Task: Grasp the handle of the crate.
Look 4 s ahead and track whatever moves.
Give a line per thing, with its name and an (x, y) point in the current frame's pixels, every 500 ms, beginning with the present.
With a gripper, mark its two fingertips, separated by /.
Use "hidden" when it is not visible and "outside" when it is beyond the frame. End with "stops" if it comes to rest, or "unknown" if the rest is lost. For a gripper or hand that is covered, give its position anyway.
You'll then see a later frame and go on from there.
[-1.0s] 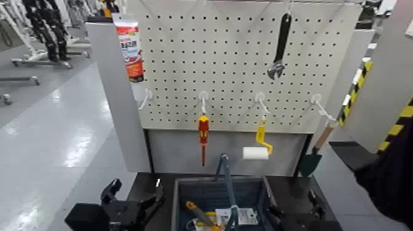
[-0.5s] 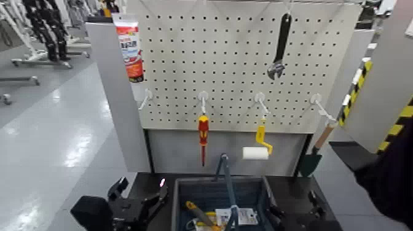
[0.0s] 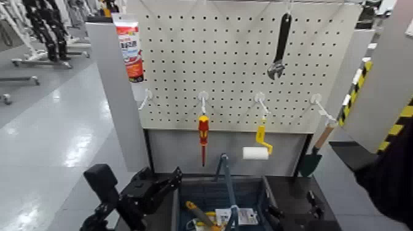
blue-gray crate with handle: (225, 210) (225, 210) (225, 210) (225, 210) (225, 210) (225, 210) (227, 212) (229, 218) (226, 221)
left gripper: (147, 169)/(179, 169) (177, 172)/(198, 163) (195, 175)/(213, 162) (212, 178)/(228, 161) (225, 181)/(237, 166) (235, 184)/(243, 174) (243, 186)/(248, 181) (245, 190)/(249, 186) (242, 193)/(247, 188)

